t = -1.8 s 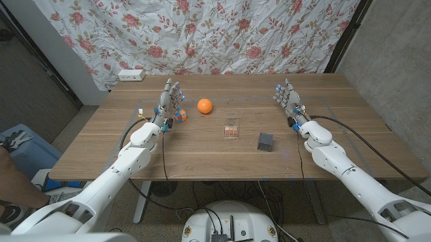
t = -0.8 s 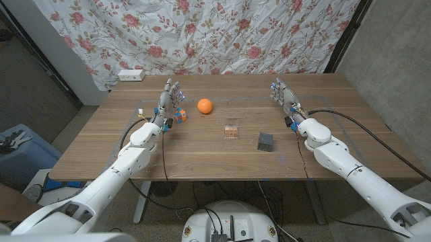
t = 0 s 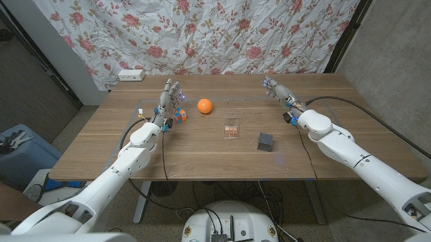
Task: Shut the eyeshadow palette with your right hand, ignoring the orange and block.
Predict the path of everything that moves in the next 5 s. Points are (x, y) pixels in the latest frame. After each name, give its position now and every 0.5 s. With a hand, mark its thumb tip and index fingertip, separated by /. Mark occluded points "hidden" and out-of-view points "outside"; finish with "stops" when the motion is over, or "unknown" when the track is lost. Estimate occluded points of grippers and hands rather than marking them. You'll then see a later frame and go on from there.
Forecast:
right robot hand: (266, 77)/(265, 82) (259, 79)/(260, 83) (252, 83)/(255, 87) (245, 87)/(249, 92) (239, 92)/(244, 97) (234, 96)/(239, 101) (229, 100)/(235, 104) (227, 103)/(234, 107) (225, 105)/(233, 110) (223, 105)/(232, 112) (221, 105)/(231, 113)

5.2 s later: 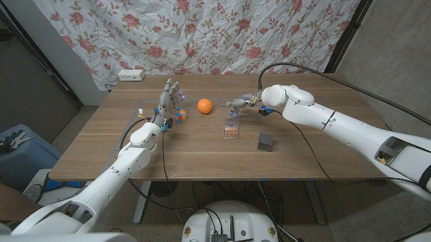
eyeshadow palette with clear lid: (232, 129) (232, 129) (232, 129) (232, 130) (232, 131) (232, 132) (232, 133) (231, 135) (230, 136) stops
right robot hand: (221, 105)/(231, 113) (221, 105)/(231, 114) (220, 103)/(231, 114) (220, 103)/(232, 114) (220, 103)/(232, 115) (220, 103)/(233, 116) (220, 104)/(233, 117) (220, 106)/(232, 118) (220, 107)/(232, 119) stops

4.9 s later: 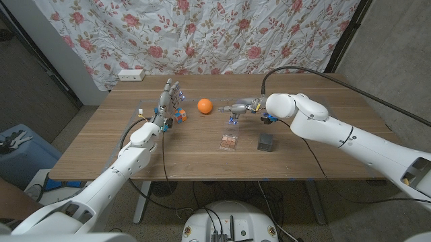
eyeshadow palette with clear lid: (229, 138) (229, 141) (229, 142) (228, 143) (228, 143) (228, 144) (228, 145) stops
right robot hand: (218, 110)/(230, 122) (219, 112)/(231, 124) (218, 114)/(231, 125) (218, 117)/(231, 127) (217, 118)/(230, 129) (216, 120)/(229, 131) (215, 123)/(228, 132) (214, 126)/(226, 135) (213, 130)/(225, 139) (213, 134)/(224, 141) (214, 138)/(223, 141)

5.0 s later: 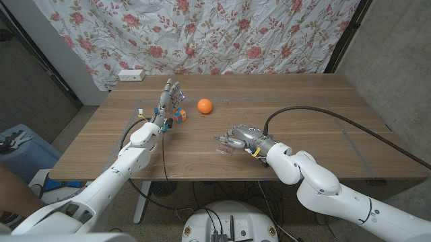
right robot hand: (214, 138)/(223, 141) (215, 143)/(222, 141) (215, 148)/(222, 141) (215, 153)/(222, 142) (216, 157)/(222, 145) (216, 159)/(223, 146) (215, 160)/(223, 147) (215, 158)/(222, 145) (212, 151)/(218, 140) (211, 143)/(216, 133) (214, 133)/(217, 125)

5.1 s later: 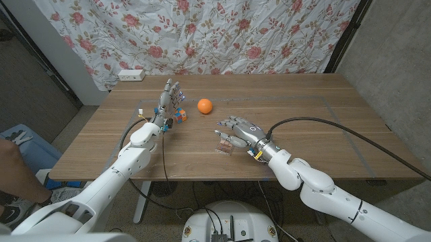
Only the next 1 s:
right robot hand: (215, 131)/(218, 123) (222, 119)/(224, 113) (234, 110)/(232, 107)

